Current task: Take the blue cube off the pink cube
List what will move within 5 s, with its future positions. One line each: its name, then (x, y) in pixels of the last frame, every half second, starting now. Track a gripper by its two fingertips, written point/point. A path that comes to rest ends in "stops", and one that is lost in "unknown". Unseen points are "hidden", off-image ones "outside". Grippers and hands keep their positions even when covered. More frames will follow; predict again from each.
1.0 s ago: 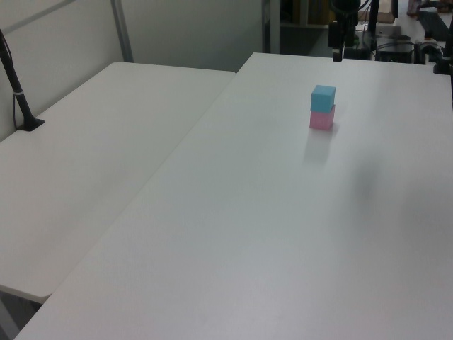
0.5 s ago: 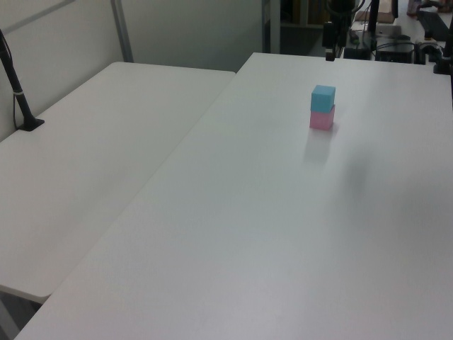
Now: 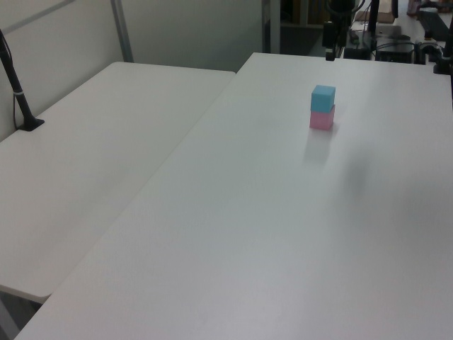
blue cube: (323, 98) (323, 98) (323, 98) (323, 98) (323, 98) (328, 92) (348, 81) (370, 82) (376, 90) stops
gripper: (341, 47)/(331, 60) (332, 49)/(320, 62) (334, 66)/(326, 81) (331, 80)/(324, 95) (330, 88)/(326, 100) (329, 89)/(326, 98) (357, 66)/(355, 75) (378, 73)/(379, 83) (380, 81)/(381, 92) (379, 60)/(374, 74) (351, 46)/(342, 58)

